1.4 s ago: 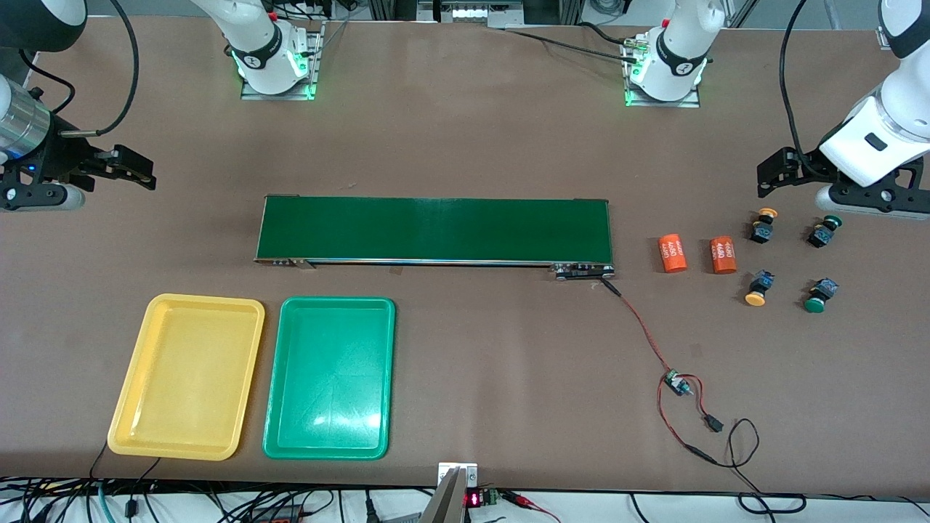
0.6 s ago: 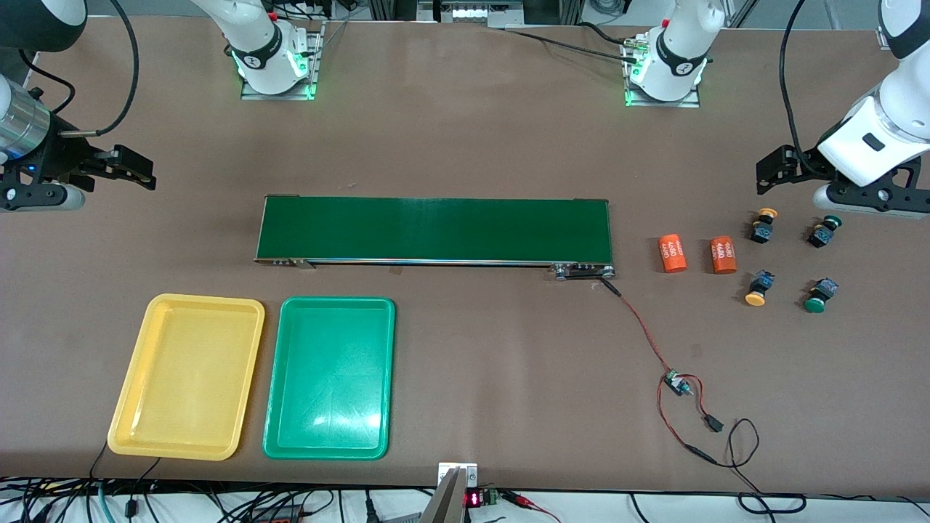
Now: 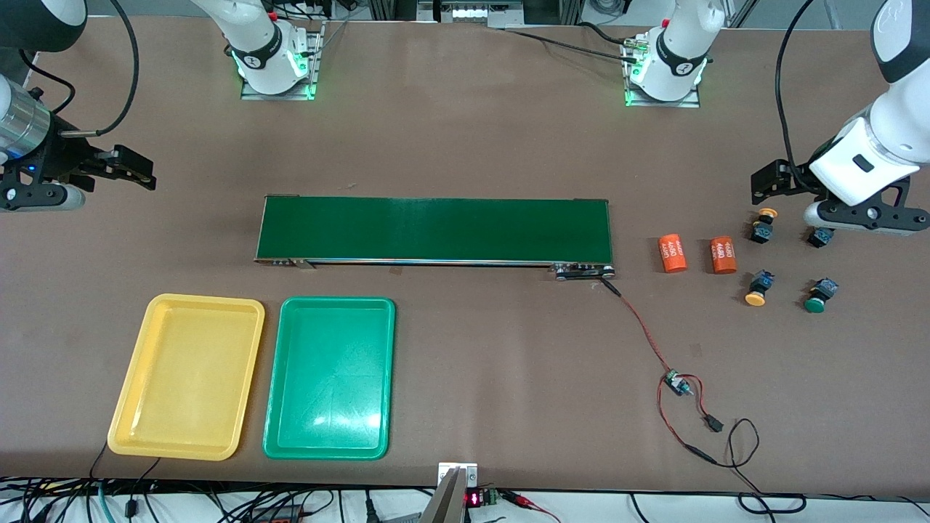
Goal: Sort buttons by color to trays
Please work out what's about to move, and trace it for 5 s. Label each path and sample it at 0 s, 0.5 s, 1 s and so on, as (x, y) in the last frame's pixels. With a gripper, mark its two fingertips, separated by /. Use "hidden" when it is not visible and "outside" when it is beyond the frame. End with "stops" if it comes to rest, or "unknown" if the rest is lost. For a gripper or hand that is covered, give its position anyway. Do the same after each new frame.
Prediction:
yellow push button: (759, 288) (759, 288) (759, 288) (759, 288) (759, 288) (759, 288) (760, 286) (724, 272) (652, 247) (583, 226) (559, 226)
robot's left gripper: (754, 199)/(812, 205) (745, 195)/(801, 202) (723, 220)/(773, 223) (752, 262)/(798, 272) (767, 280)/(803, 302) (752, 278)/(783, 301) (754, 282)/(766, 291) (747, 255)/(758, 264) (666, 235)/(680, 240) (581, 225)/(595, 228) (558, 220)/(572, 222)

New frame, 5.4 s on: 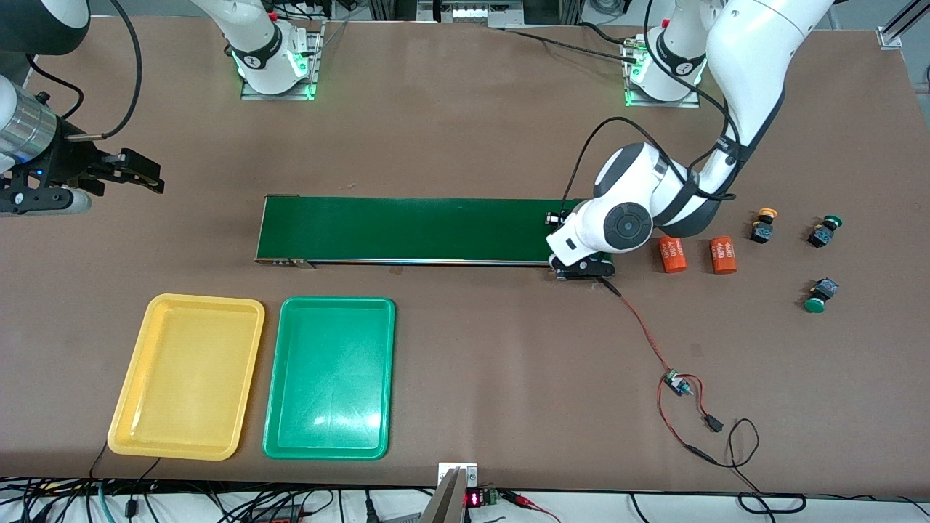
yellow push button: (557, 227) (551, 228) (544, 228) (536, 228) (528, 228) (520, 228) (510, 228) (502, 228) (494, 228) (484, 228) (475, 228)
orange cylinder: (673, 253) (673, 253) (673, 253) (673, 253) (673, 253) (673, 253) (670, 249) (640, 244) (603, 239) (586, 231) (577, 227)
robot's left gripper: (555, 220)/(577, 223) (557, 226)/(598, 230) (635, 252)/(678, 248) (657, 252)/(700, 248) (654, 252)/(693, 251) (659, 250)/(680, 251) (661, 249)/(681, 254) (641, 241)/(658, 256) (621, 234)/(625, 255) (591, 218)/(590, 238) (588, 211)/(586, 249)
robot's right gripper: (105, 191)/(159, 189) (105, 191)/(159, 189) (105, 192)/(159, 190) (123, 199)/(176, 196) (150, 212)/(200, 210) (223, 210)/(269, 210) (278, 184)/(323, 187) (314, 178)/(358, 183) (325, 187)/(367, 192) (321, 194)/(364, 198) (321, 195)/(365, 199)

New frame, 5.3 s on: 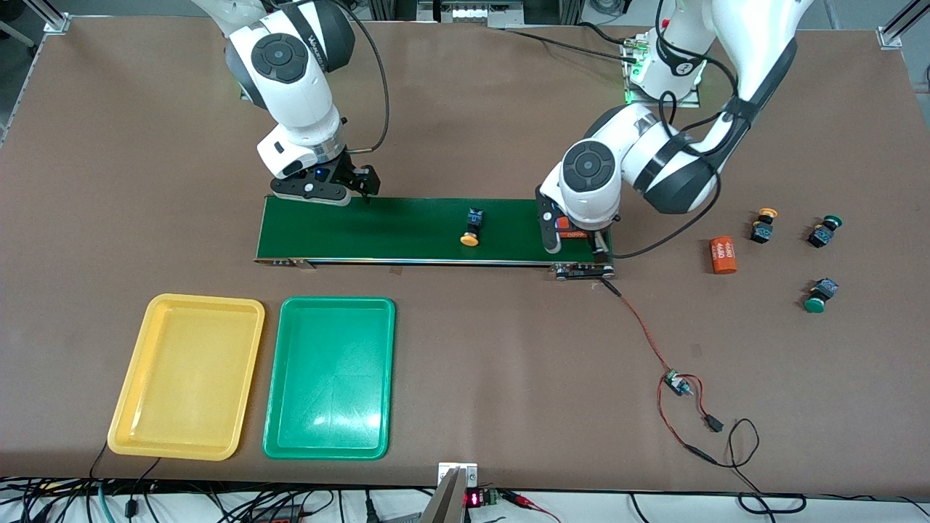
yellow push button: (471, 228) (463, 228) (454, 228) (445, 228) (436, 228) (427, 228) (418, 228) hidden hidden hidden hidden
orange cylinder: (573, 227) (563, 227) (554, 227) (546, 227) (537, 227) (527, 227) (518, 227) (508, 227) (499, 227) (490, 226) (481, 225)
green push button: (820, 295) (820, 295) (820, 295) hidden (818, 294) (815, 293) (806, 285) (752, 266) (662, 247) (579, 230) (565, 230)
robot's left gripper: (590, 211)/(598, 251) (625, 234)/(663, 260) (705, 274)/(752, 287) (781, 285)/(825, 297) (804, 284)/(842, 305) (802, 282)/(830, 301) (802, 284)/(817, 294) (773, 265)/(788, 277) (661, 238)/(677, 244) (581, 226)/(598, 231) (566, 225)/(587, 230)
robot's right gripper: (322, 195)/(365, 201) (331, 200)/(374, 204) (340, 206)/(383, 210) (355, 213)/(397, 217) (366, 218)/(407, 220) (381, 219)/(421, 224) (385, 220)/(425, 223) (384, 222)/(423, 225) (391, 233)/(414, 235) (386, 241)/(400, 243) (347, 254)/(363, 256)

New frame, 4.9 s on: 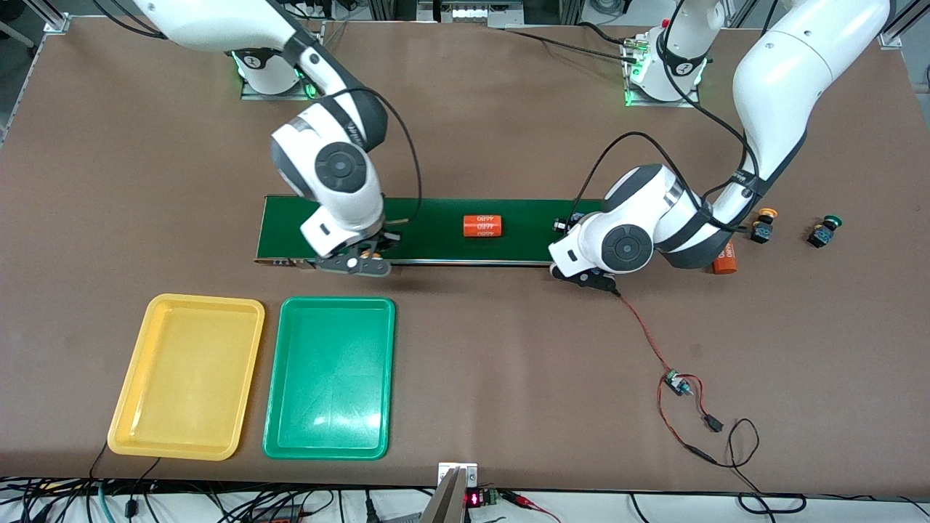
yellow push button: hidden (295, 267) (198, 289) (164, 320) (164, 339) (166, 346) stops
orange cylinder: (482, 225) (473, 225) (463, 225) (454, 225) (445, 225) (436, 225) (427, 225) (418, 225) (410, 225) (400, 225) (391, 225)
green push button: (565, 230) (565, 231) (556, 231) (547, 231) (538, 231) (529, 231) (520, 230) (511, 230) (503, 230) (493, 230) (484, 230)
orange cylinder: (722, 254) hidden (722, 254) (722, 254) (722, 254) (722, 254) hidden hidden hidden hidden (543, 217)
robot's left gripper: (568, 225)/(586, 230) (583, 232)/(625, 239) (683, 258)/(728, 255) (710, 258)/(752, 258) (713, 255)/(736, 255) (704, 247)/(725, 249) (655, 231)/(675, 240) (600, 217)/(614, 233) (576, 219)/(583, 244) (593, 220)/(607, 258) (693, 250)/(724, 280)
robot's right gripper: (361, 250)/(376, 252) (281, 271)/(298, 271) (176, 295)/(194, 291) (147, 327)/(164, 325) (151, 354)/(168, 352) (149, 355)/(177, 351) (153, 349)/(193, 344) (183, 307)/(226, 305) (177, 292)/(225, 290) (177, 288)/(225, 286) (179, 280)/(228, 279)

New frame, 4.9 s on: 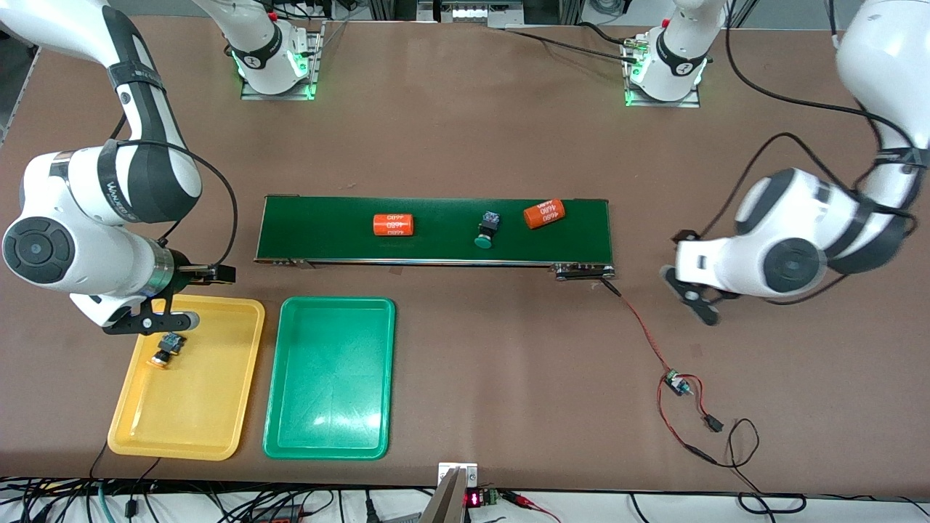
orange cylinder: (392, 225) (384, 224) (376, 224) (367, 224) (359, 224) (350, 224) (340, 224) (331, 224) (323, 224) (314, 224) (305, 224)
green push button: (485, 230) (479, 230) (469, 230) (460, 230) (452, 230) (443, 230) (433, 230) (424, 230) (416, 230) (407, 230) (398, 230)
orange cylinder: (543, 214) (543, 228) (536, 232) (522, 221) (515, 224) (507, 227) (497, 226) (488, 225) (479, 224) (471, 224) (462, 224)
yellow push button: hidden (763, 225) (763, 225) (763, 225) (763, 225) (763, 225) (759, 225) (727, 228) (694, 230) (605, 231) (568, 228)
robot's left gripper: (676, 246)/(705, 279) (728, 254)/(763, 277) (738, 258)/(775, 282) (756, 257)/(796, 276) (757, 245)/(796, 255) (745, 220)/(780, 229) (753, 223)/(768, 230) (751, 226)/(767, 233) (677, 229)/(696, 233) (589, 232)/(606, 236) (563, 228)/(593, 234)
robot's right gripper: (179, 281)/(227, 279) (191, 271)/(238, 274) (225, 233)/(272, 243) (237, 217)/(283, 225) (280, 201)/(321, 212) (320, 185)/(360, 200) (340, 195)/(379, 208) (355, 203)/(393, 214) (363, 212)/(399, 224) stops

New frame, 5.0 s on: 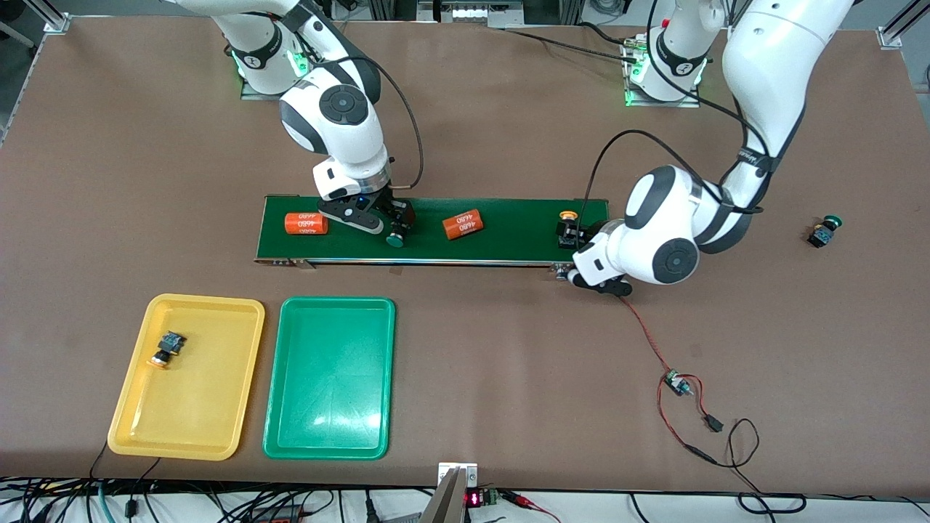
orange cylinder: (305, 224) (297, 223) (287, 222) (279, 222) (265, 224) hidden hidden (214, 235) hidden hidden hidden
green push button: (398, 230) (390, 230) (381, 229) (372, 229) (343, 251) (328, 290) (327, 319) (328, 326) stops
orange cylinder: (462, 224) (454, 224) (444, 224) (436, 224) (426, 224) (418, 224) (409, 225) (400, 225) (391, 225) (381, 225) (372, 225)
yellow push button: (568, 228) (559, 228) (549, 228) (540, 228) (531, 228) (522, 228) (514, 228) (505, 228) (495, 228) (486, 228) (476, 228)
green push button: (824, 231) hidden (824, 231) (824, 231) (821, 229) (819, 228) (800, 229) (756, 232) (678, 227) (597, 221) (583, 224)
robot's left gripper: (562, 228)/(591, 234) (652, 245)/(692, 244) (745, 244)/(791, 243) (803, 229)/(844, 242) (804, 226)/(836, 248) (804, 227)/(822, 240) (816, 229)/(829, 240) (755, 237)/(769, 245) (646, 232)/(661, 236) (585, 227)/(599, 230) (579, 231)/(602, 236)
robot's right gripper: (364, 216)/(401, 229) (364, 217)/(400, 231) (363, 223)/(395, 234) (366, 234)/(381, 239) (331, 259)/(350, 262) (299, 312)/(319, 311) (314, 333)/(332, 329) (312, 339)/(336, 333) (304, 328)/(341, 323) (291, 289)/(332, 287) (279, 247)/(322, 247)

